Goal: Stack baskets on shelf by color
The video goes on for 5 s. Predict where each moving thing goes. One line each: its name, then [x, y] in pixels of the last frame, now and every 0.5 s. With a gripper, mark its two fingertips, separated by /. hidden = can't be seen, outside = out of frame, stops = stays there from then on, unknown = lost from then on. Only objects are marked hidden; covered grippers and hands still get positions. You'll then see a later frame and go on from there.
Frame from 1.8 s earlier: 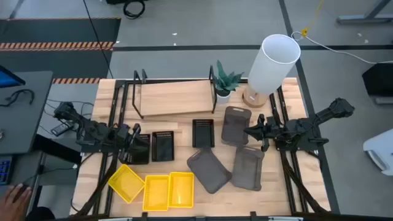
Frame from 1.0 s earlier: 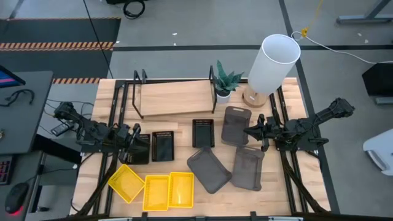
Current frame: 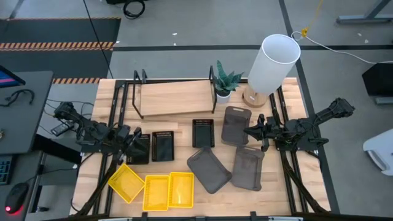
black plastic basket: [138, 149] [138, 149] [138, 149] [138, 149] [138, 149] [138, 149] [137, 148] [136, 147] [144, 141] [152, 136] [161, 138]
robot's left gripper: [148, 150]/[145, 154] [150, 148]/[148, 152] [151, 156]/[151, 160] [142, 159]/[142, 164] [141, 160]/[142, 170] [140, 159]/[141, 166] [139, 162]/[139, 164] [137, 163]/[137, 163] [144, 157]/[144, 157] [156, 153]/[156, 153] [164, 155]/[164, 155]

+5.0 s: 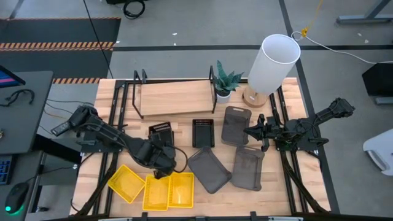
black plastic basket: [161, 138] [161, 141] [162, 144] stops
robot's left gripper: [164, 155]/[164, 155] [164, 158]/[164, 159] [165, 159]/[166, 161] [165, 156]/[166, 161] [164, 157]/[164, 158] [164, 155]/[165, 159] [162, 155]/[163, 163] [167, 151]/[168, 156] [190, 142]/[190, 147] [195, 141]/[193, 149] [192, 130]/[194, 136]

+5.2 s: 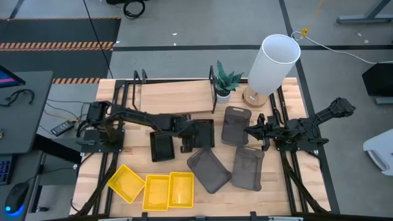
black plastic basket: [203, 133] [203, 133] [202, 133] [198, 131] [189, 132] [170, 146] [162, 145] stops
yellow plastic basket: [181, 190] [181, 190] [181, 190] [181, 193] [180, 199] stops
robot's left gripper: [194, 133]/[194, 139] [195, 145]/[193, 150] [196, 146]/[194, 151] [189, 145]/[189, 145] [178, 143]/[178, 143] [158, 162]/[158, 163] [154, 161]/[154, 162] [155, 157]/[155, 160] [157, 162]/[158, 171] [158, 174]/[158, 180] [160, 176]/[160, 181]

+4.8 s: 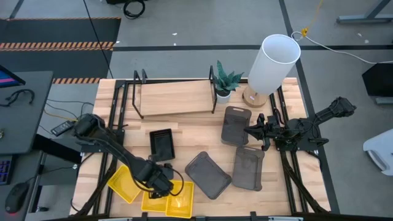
yellow plastic basket: [155, 193] [155, 193] [154, 186] [163, 192] [171, 197] [180, 203] [177, 198] [176, 196] [175, 195] [173, 188] [171, 181]
yellow plastic basket: [180, 199] [180, 199] [180, 199] [181, 199] [181, 199] [182, 199] [177, 198] [176, 197] [175, 196] [173, 189] [171, 182]
robot's left gripper: [160, 175]/[160, 181] [160, 177]/[160, 178] [158, 170]/[158, 171] [157, 170]/[157, 170] [174, 179]/[174, 179] [179, 184]/[179, 185] [174, 181]/[173, 182] [175, 175]/[175, 185] [172, 171]/[172, 178] [167, 160]/[167, 165] [161, 159]/[162, 164]

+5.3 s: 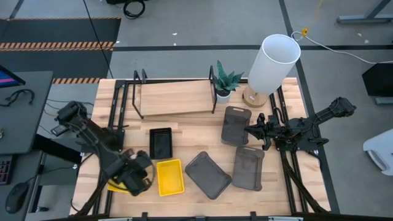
yellow plastic basket: [126, 180] [126, 180] [127, 180] [138, 183] [149, 179] [163, 167] [166, 171] stops
robot's left gripper: [144, 169]/[146, 173] [138, 176]/[143, 181] [141, 178]/[146, 182] [145, 192]/[145, 193] [150, 191]/[150, 192] [166, 179]/[166, 180] [169, 183]/[170, 184] [170, 182]/[170, 189] [179, 169]/[179, 177] [182, 161]/[182, 166] [183, 145]/[183, 147]

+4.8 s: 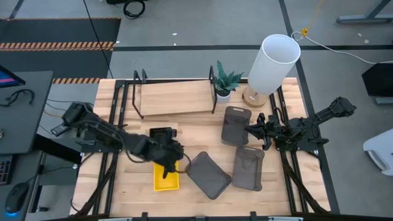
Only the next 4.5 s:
black plastic basket: [161, 144] [161, 144] [161, 144] [161, 144] [161, 144] [161, 144] [161, 144] [161, 144] [161, 145] [160, 134]
black plastic basket: [161, 144] [161, 144] [161, 144] [161, 144] [161, 144] [161, 144] [161, 144] [161, 144] [161, 145] [160, 135]
black plastic basket: [161, 143] [161, 143] [161, 143] [161, 143] [161, 143] [161, 143] [161, 143] [161, 143] [161, 144] [160, 133]
robot's left gripper: [184, 147]/[184, 150] [174, 141]/[174, 141] [169, 141]/[169, 141] [157, 150]/[157, 153] [151, 142]/[152, 146] [158, 126]/[159, 128] [160, 124]/[161, 131] [162, 131]/[163, 135] [163, 134]/[163, 134] [160, 123]/[160, 123]
robot's right gripper: [244, 128]/[244, 128] [247, 117]/[247, 117] [243, 122]/[243, 122] stops

